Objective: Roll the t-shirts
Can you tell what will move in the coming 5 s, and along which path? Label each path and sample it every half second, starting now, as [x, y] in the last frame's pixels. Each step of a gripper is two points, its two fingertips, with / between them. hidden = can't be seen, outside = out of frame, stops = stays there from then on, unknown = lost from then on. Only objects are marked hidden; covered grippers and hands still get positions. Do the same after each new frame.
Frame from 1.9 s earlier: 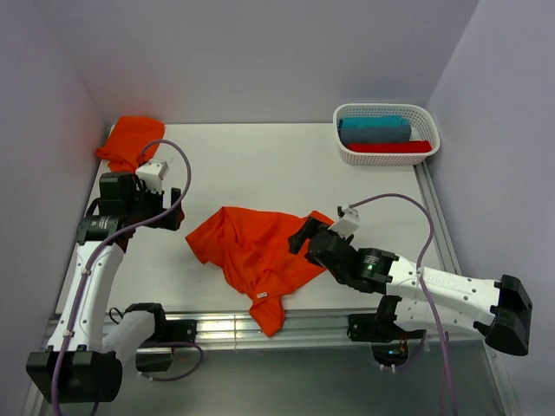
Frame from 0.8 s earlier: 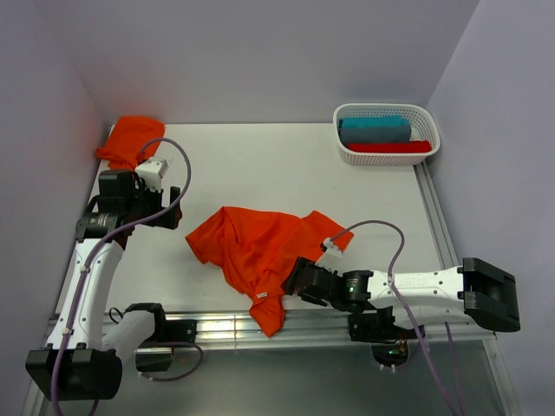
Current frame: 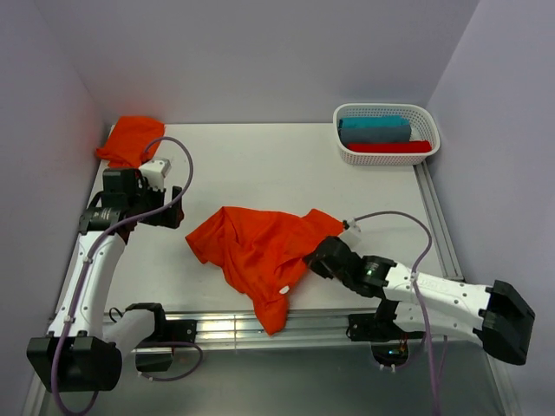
orange t-shirt: [262, 250] [268, 247] [276, 239] [277, 239] [277, 239] [277, 239] [279, 234] [280, 214] [278, 210] stops
robot's left gripper: [155, 209]/[183, 215] [173, 218]/[192, 223] [185, 230]/[200, 236] [189, 235]/[204, 241] [195, 234]/[205, 237] [204, 237]/[204, 237] [203, 225]/[203, 225] [196, 180]/[196, 180] [185, 167]/[202, 172] [198, 209]/[211, 216] [209, 218]/[224, 224]
robot's right gripper: [305, 259]/[305, 259] [331, 209]/[331, 209] [342, 193]/[350, 198] [315, 232]/[331, 238] [299, 277]/[315, 282] [304, 287]/[321, 294] [321, 276]/[321, 276] [358, 239]/[358, 239] [363, 228]/[363, 228] stops

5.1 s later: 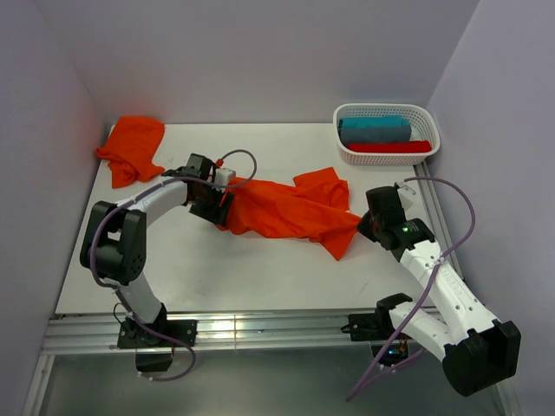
orange t-shirt: [277, 208] [280, 209] [281, 205] [284, 207] [287, 207] stops
robot's left gripper: [210, 219]/[225, 225] [217, 223]/[217, 223] [183, 187]/[183, 187] [183, 201]/[184, 201] [190, 195]/[195, 197] [189, 171]/[199, 174] [188, 183]/[198, 186] [190, 188]/[200, 189] [193, 193]/[202, 194] [193, 194]/[203, 194] [195, 198]/[203, 198]
robot's right gripper: [363, 226]/[363, 226] [364, 225]/[364, 225] [372, 214]/[372, 214] [368, 220]/[368, 220] [358, 219]/[358, 219] [358, 208]/[358, 208] stops

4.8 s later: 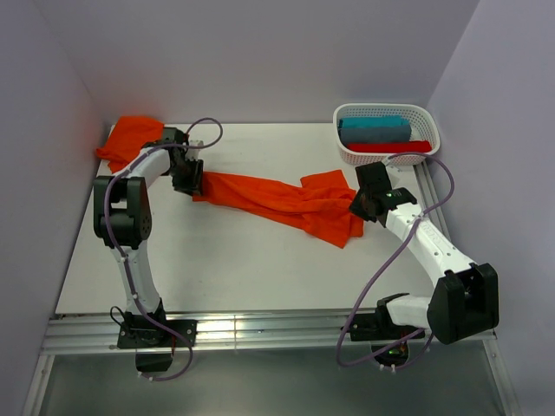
orange t-shirt: [289, 205] [289, 205] [276, 202] [276, 204] [267, 204] [254, 204] [250, 113] [250, 129] [256, 184] stops
robot's left gripper: [194, 195]/[203, 195] [199, 198]/[199, 198] [190, 180]/[190, 180] [166, 187]/[166, 187] [141, 189]/[141, 189] [154, 114]/[154, 114] [127, 46]/[127, 46] [159, 178]/[159, 178] [163, 221]/[163, 221] stops
robot's right gripper: [357, 211]/[357, 211] [356, 211]/[356, 211] [359, 202]/[359, 202] [368, 207]/[368, 207] [380, 203]/[380, 203] [337, 113]/[337, 113] [341, 49]/[341, 49] [332, 171]/[332, 171] [335, 212]/[337, 213] [324, 217]/[336, 222] [313, 241]/[325, 245]

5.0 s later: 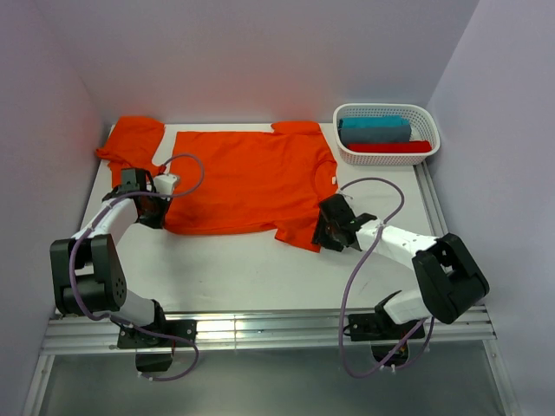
orange t-shirt: [256, 183] [256, 186] [257, 190] [258, 194] [258, 194] [258, 194] [258, 194] [257, 194] [256, 196] [255, 197] [255, 191]
robot's left gripper: [164, 224]/[164, 224] [164, 232]/[164, 232] [161, 235]/[161, 235] [155, 236]/[168, 242] [151, 231]/[159, 232] [153, 239]/[161, 240] [156, 242]/[162, 242] [160, 242]/[160, 242] [156, 237]/[156, 237] [153, 239]/[153, 239] [160, 210]/[160, 210]
robot's right gripper: [313, 242]/[324, 245] [315, 249]/[315, 249] [322, 255]/[322, 255] [326, 267]/[326, 267] [323, 265]/[323, 265] [324, 263]/[324, 263] [325, 261]/[325, 261] [325, 252]/[325, 252] [331, 249]/[331, 249] [329, 249]/[329, 249] [336, 217]/[336, 217]

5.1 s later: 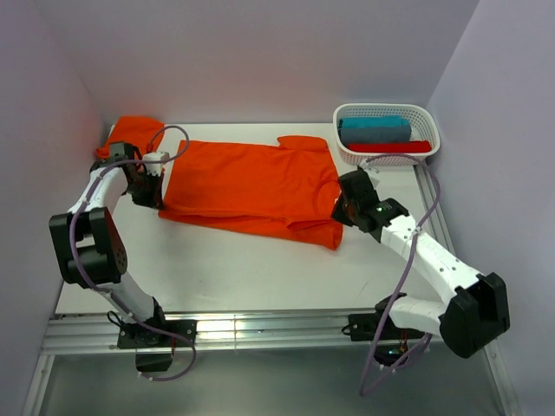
robot's left gripper: [163, 208]/[163, 208] [167, 202]/[167, 202] [167, 201]/[167, 201] [168, 199]/[168, 199] [164, 195]/[171, 195] [162, 194]/[175, 195] [164, 191]/[176, 192] [166, 188]/[175, 189] [161, 178]/[176, 178] [157, 173]/[173, 175] [158, 184]/[174, 187]
robot's right gripper: [335, 214]/[335, 214] [333, 204]/[333, 204] [333, 199]/[333, 199] [331, 195]/[331, 195] [332, 193]/[332, 193] [331, 190]/[331, 190] [327, 182]/[333, 184] [328, 187]/[334, 190] [321, 205]/[329, 208] [323, 195]/[333, 198] [324, 195]/[334, 199]

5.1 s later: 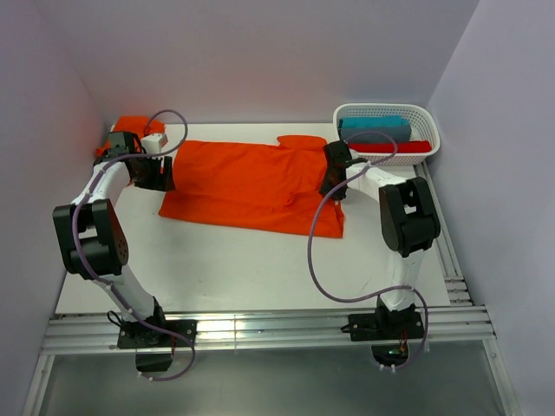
robot's left gripper: [159, 185]/[175, 188] [159, 186]/[175, 189] [159, 186]/[175, 189] [159, 186]/[175, 189] [159, 186]/[175, 189] [159, 186]/[175, 189] [158, 187]/[174, 190] [161, 185]/[176, 189] [169, 183]/[179, 186] [176, 187]/[180, 188] [178, 186]/[178, 186]
robot's right gripper: [324, 195]/[332, 198] [327, 193]/[327, 193] [324, 191]/[331, 193] [326, 193]/[326, 193] [325, 187]/[325, 187] [326, 180]/[326, 180] [325, 175]/[325, 175] [323, 175]/[323, 175] [322, 173]/[322, 173] [322, 172]/[322, 172] [327, 168]/[327, 168]

